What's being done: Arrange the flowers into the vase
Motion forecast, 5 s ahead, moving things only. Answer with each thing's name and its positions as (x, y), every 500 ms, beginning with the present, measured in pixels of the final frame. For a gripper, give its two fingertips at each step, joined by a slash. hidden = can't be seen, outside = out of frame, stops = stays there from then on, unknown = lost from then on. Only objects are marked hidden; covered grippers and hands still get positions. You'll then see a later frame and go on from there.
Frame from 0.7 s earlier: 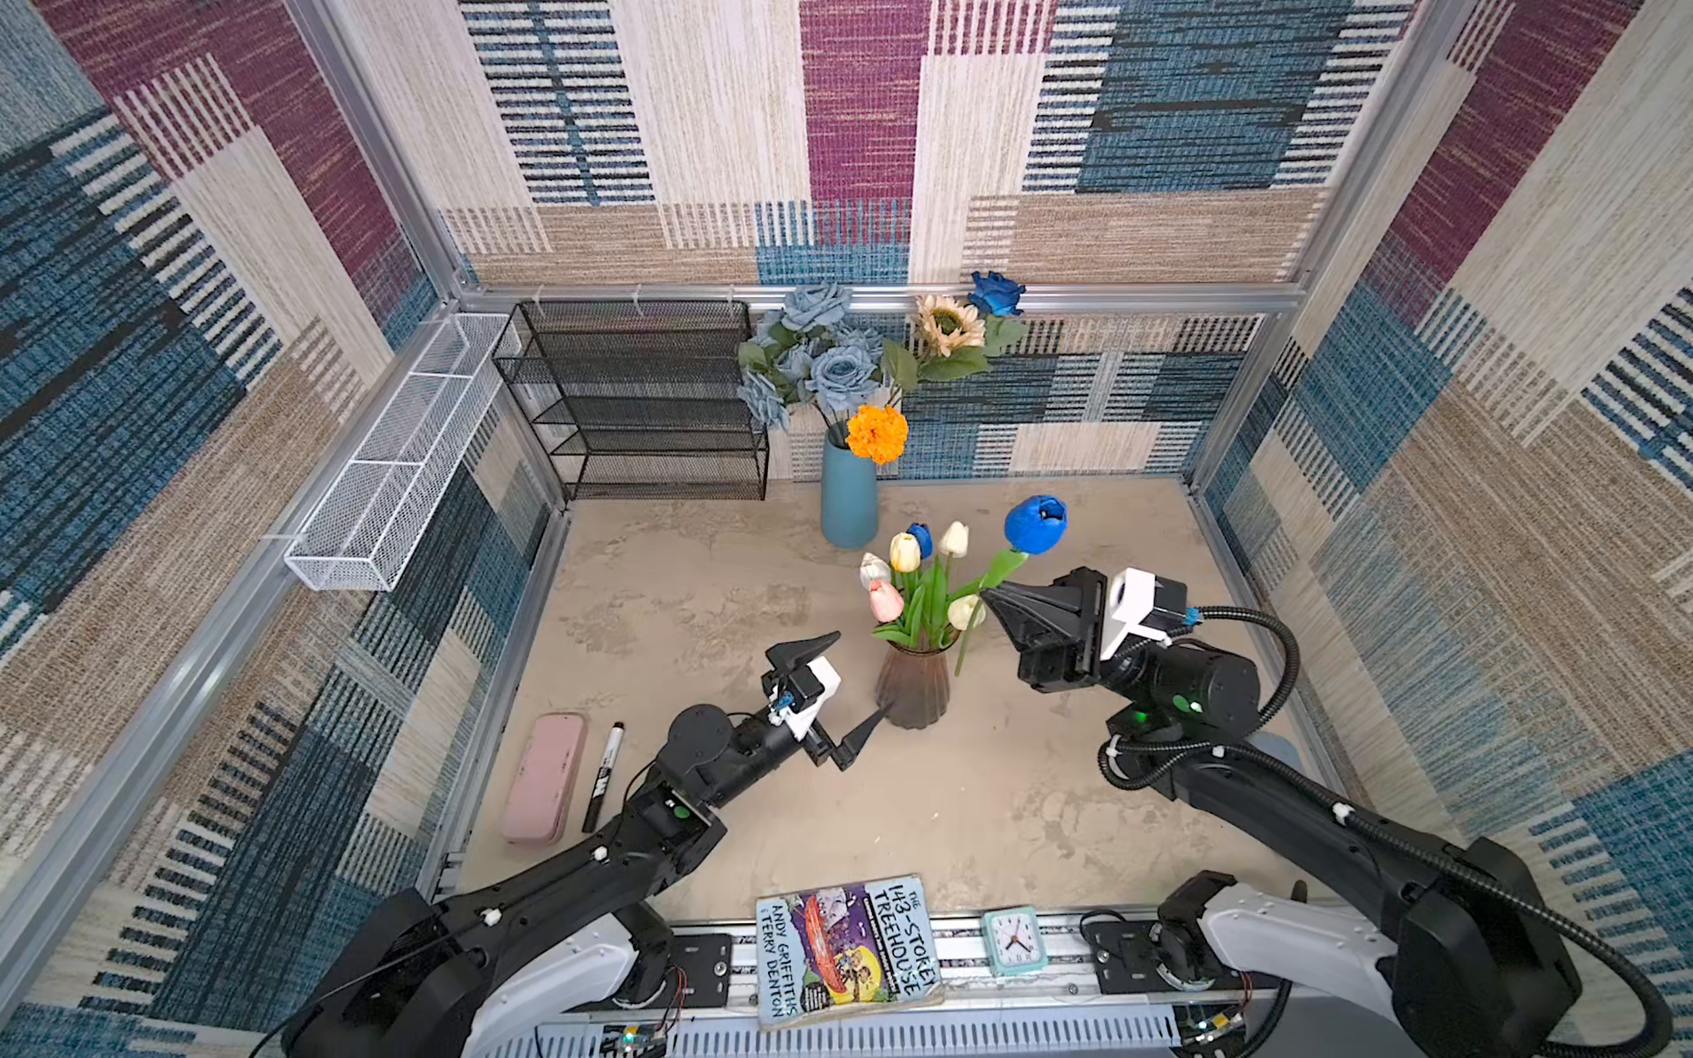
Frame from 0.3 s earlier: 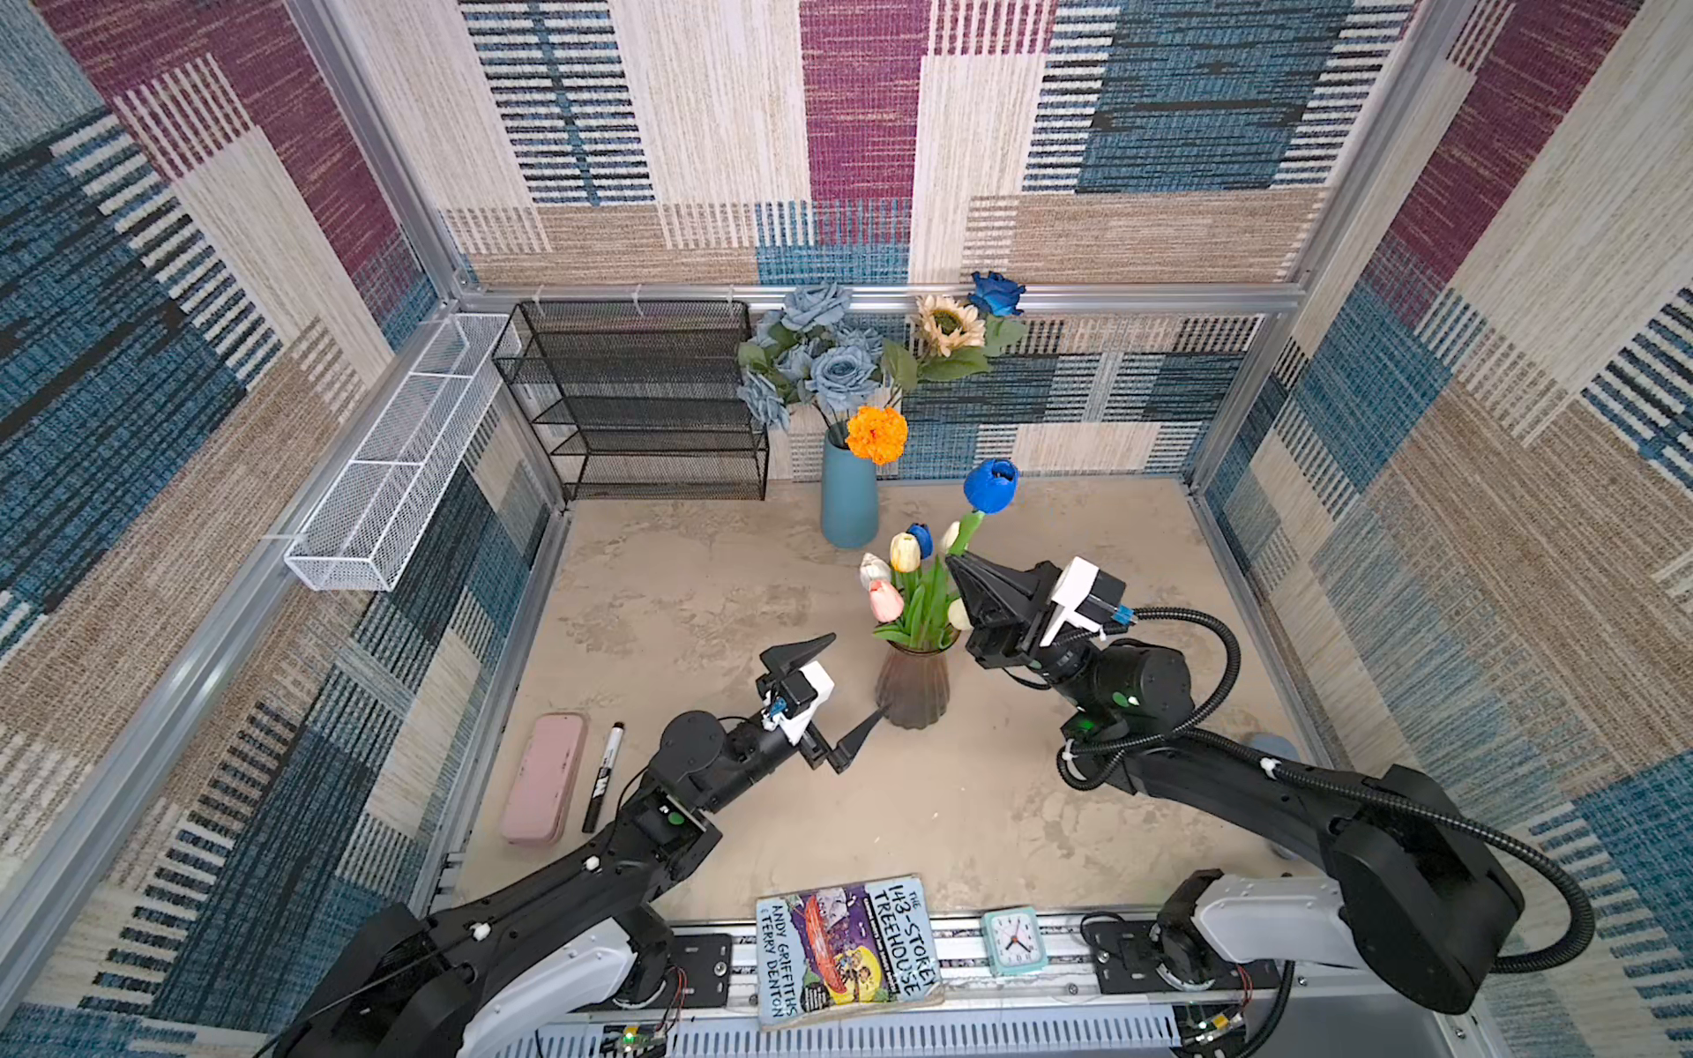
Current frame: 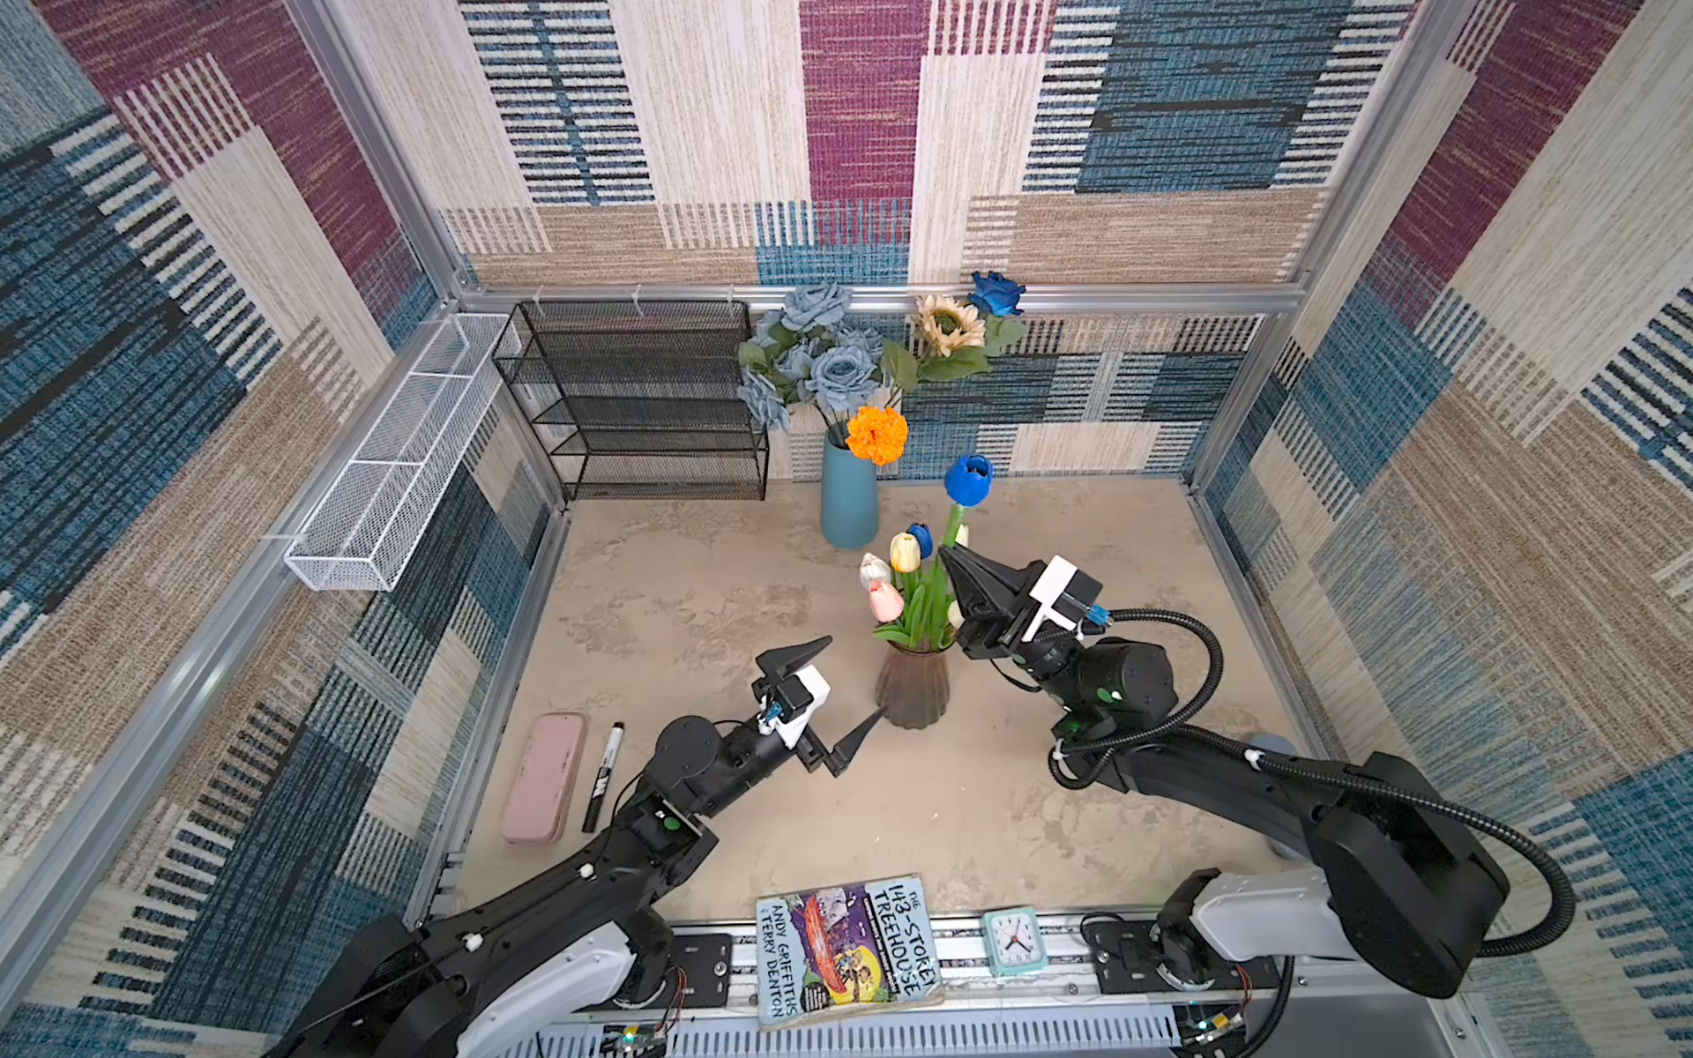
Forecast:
blue tulip: (958, 524) (946, 560) (934, 597) (923, 615) (924, 610) (925, 605) (935, 600) (942, 591) (961, 573) (1013, 512) (1011, 456)
brown ribbed vase with tulips: (913, 680) (913, 680) (913, 680) (913, 680) (913, 680) (913, 680) (914, 680) (917, 673) (931, 653) (974, 589) (976, 535)
robot's left gripper: (832, 640)/(884, 707) (828, 643)/(880, 709) (824, 644)/(877, 710) (822, 642)/(876, 708) (821, 644)/(873, 709) (849, 642)/(894, 703) (890, 610)/(933, 665) (918, 604)/(954, 650) (934, 596)/(962, 634) (992, 521)/(1018, 555) (990, 468)/(1021, 494)
robot's right gripper: (943, 547)/(946, 545) (920, 547)/(923, 544) (917, 553)/(942, 526) (946, 549)/(994, 499) (1001, 626)/(1059, 587) (973, 678)/(1020, 629) (999, 684)/(1051, 630) (1014, 683)/(1071, 633) (1022, 678)/(1080, 632) (1043, 669)/(1107, 629) (1048, 668)/(1112, 629)

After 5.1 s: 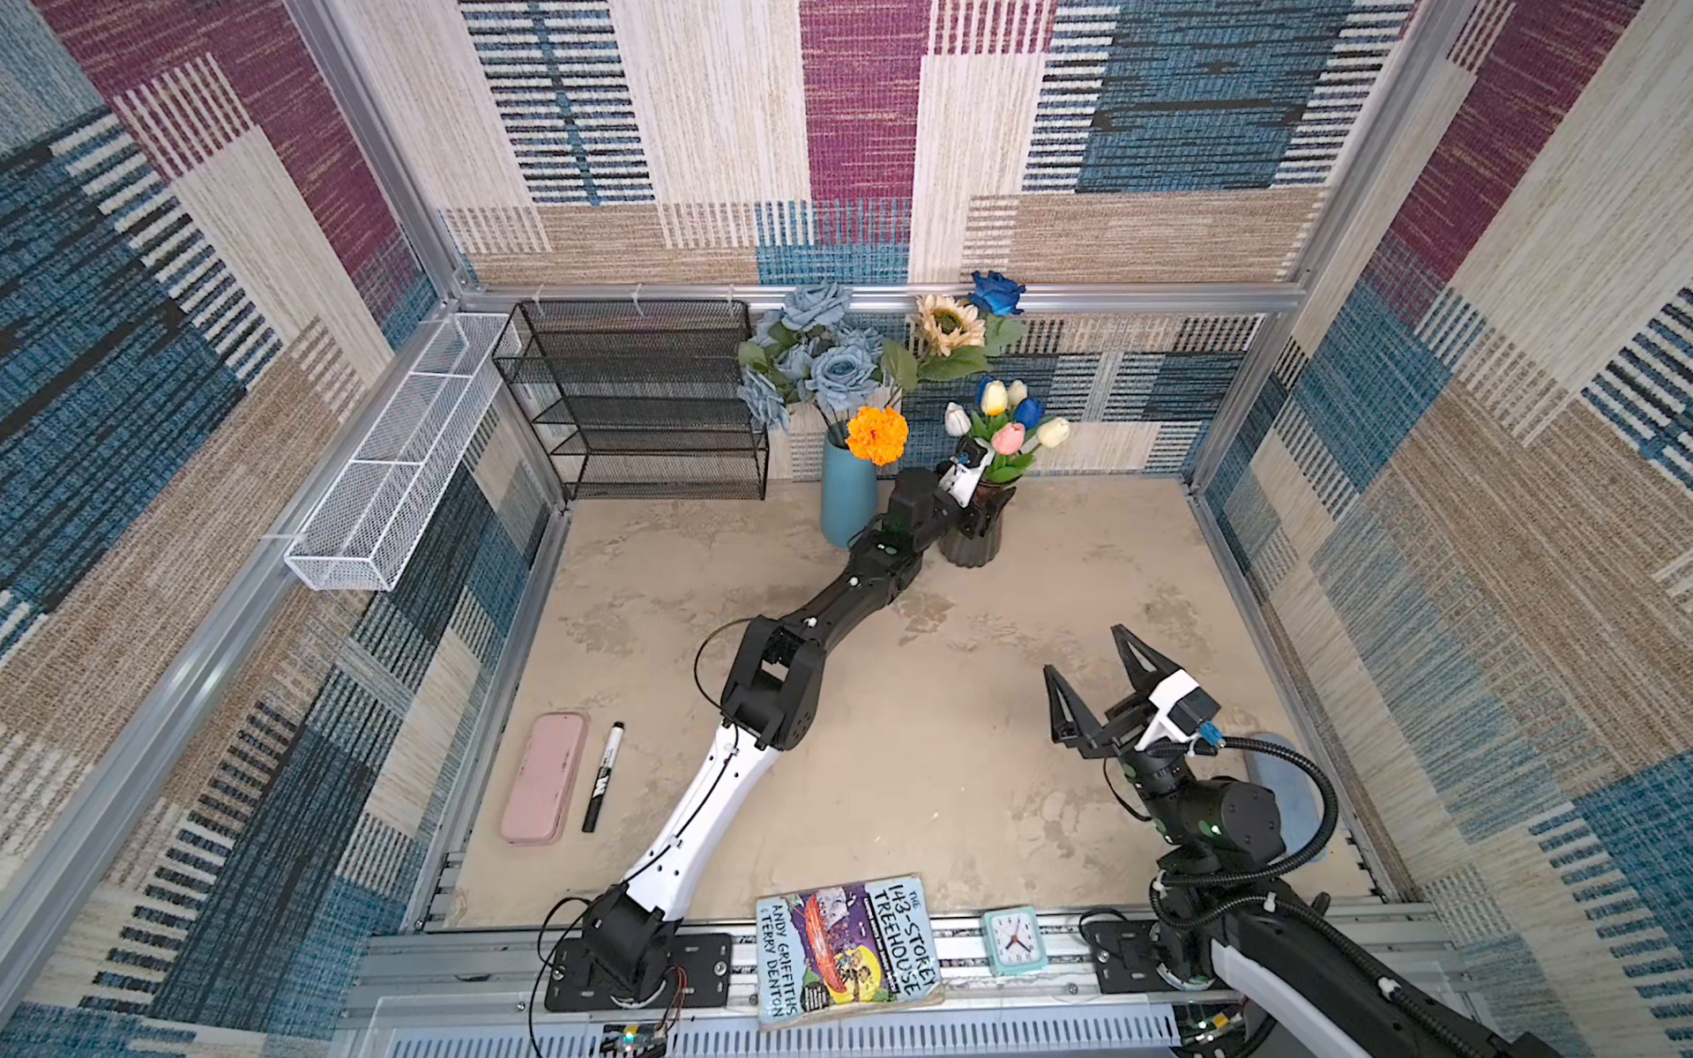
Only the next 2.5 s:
robot's left gripper: (982, 463)/(1014, 488) (964, 454)/(1006, 483) (953, 460)/(1000, 494) (908, 527)/(957, 571) (706, 596)/(780, 608) (634, 662)/(704, 660)
robot's right gripper: (1047, 668)/(1111, 629) (1043, 668)/(1107, 630) (1042, 668)/(1105, 630) (1049, 656)/(1116, 627) (1084, 606)/(1163, 610) (1091, 627)/(1165, 628)

